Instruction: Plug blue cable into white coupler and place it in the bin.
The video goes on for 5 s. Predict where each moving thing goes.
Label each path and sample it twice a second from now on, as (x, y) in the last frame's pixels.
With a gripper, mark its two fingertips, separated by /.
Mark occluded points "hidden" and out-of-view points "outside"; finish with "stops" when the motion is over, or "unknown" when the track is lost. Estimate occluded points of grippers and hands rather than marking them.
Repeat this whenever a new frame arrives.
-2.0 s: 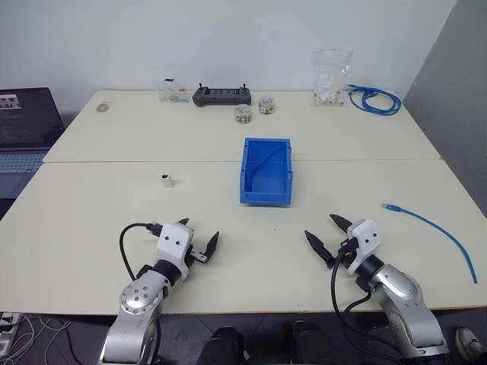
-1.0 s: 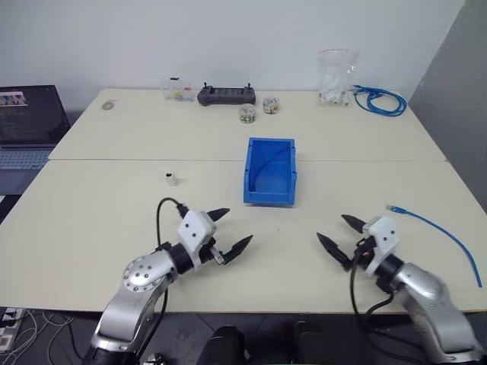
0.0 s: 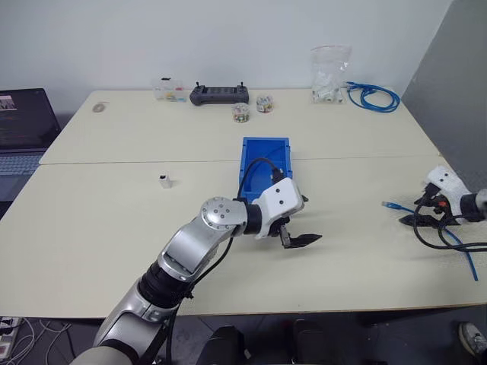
short blue network cable: (440, 229) (439, 232) (371, 239) (285, 246) (285, 245) (285, 244) (285, 244) (302, 232) (355, 173) stops
left gripper: (309, 199)/(323, 236) (304, 200)/(318, 236) (253, 224)/(265, 257) (188, 241)/(201, 273) (205, 236)/(216, 267) (222, 231)/(231, 261) (233, 241)/(237, 252) (254, 240)/(255, 243) (276, 217)/(278, 221) stops
right gripper: (413, 202)/(398, 221) (400, 210)/(398, 214) (333, 224)/(331, 230) (245, 241)/(243, 246) (262, 243)/(260, 258) (280, 244)/(276, 270) (289, 244)/(285, 273) (288, 255)/(286, 286) (282, 231)/(277, 253) (280, 216)/(275, 231) (275, 217)/(273, 221)

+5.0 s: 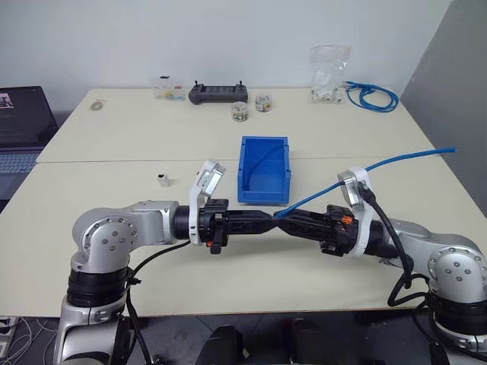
short blue network cable: (358, 173) (356, 174) (355, 174) (350, 178) (347, 179) (348, 179) (346, 176) (345, 176) (345, 176) (345, 176) (325, 183)
left gripper: (276, 219)/(278, 224) (278, 224)/(279, 229) (277, 224)/(279, 230) (267, 224)/(271, 244) (239, 226)/(249, 252) (163, 206)/(197, 213) (147, 191)/(180, 194) (150, 179)/(181, 181) (164, 177)/(176, 179) (170, 183)/(182, 186) (219, 217)/(225, 224)

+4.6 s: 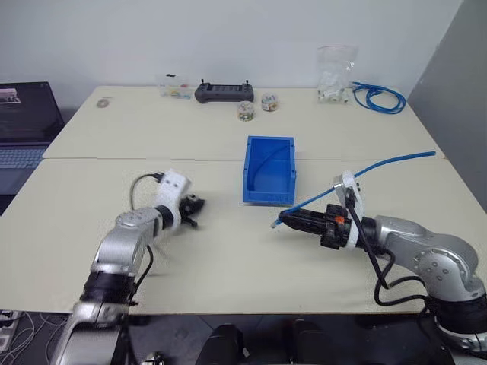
short blue network cable: (350, 178) (319, 184) (291, 190) (280, 195) (269, 198) (261, 195) (257, 197) (256, 200) (259, 206) (264, 196) (270, 175)
white coupler: hidden hidden (243, 242) (242, 242) (242, 243) (241, 244) (239, 247) (238, 249) (235, 252) (238, 238) (247, 212)
left gripper: (195, 198)/(205, 202) (225, 222)/(230, 230) (250, 241)/(251, 252) (249, 241)/(251, 252) (249, 241)/(250, 253) (248, 242)/(249, 254) (246, 245)/(247, 257) (245, 248)/(246, 259) (242, 248)/(247, 263) (233, 233)/(242, 252) (220, 209)/(233, 232)
right gripper: (280, 212)/(278, 217) (264, 219)/(262, 225) (250, 225)/(248, 232) (246, 229)/(244, 236) (242, 232)/(240, 239) (240, 233)/(238, 240) (238, 235)/(236, 242) (238, 238)/(235, 245) (237, 242)/(235, 249) (254, 226)/(250, 235) (282, 195)/(276, 211)

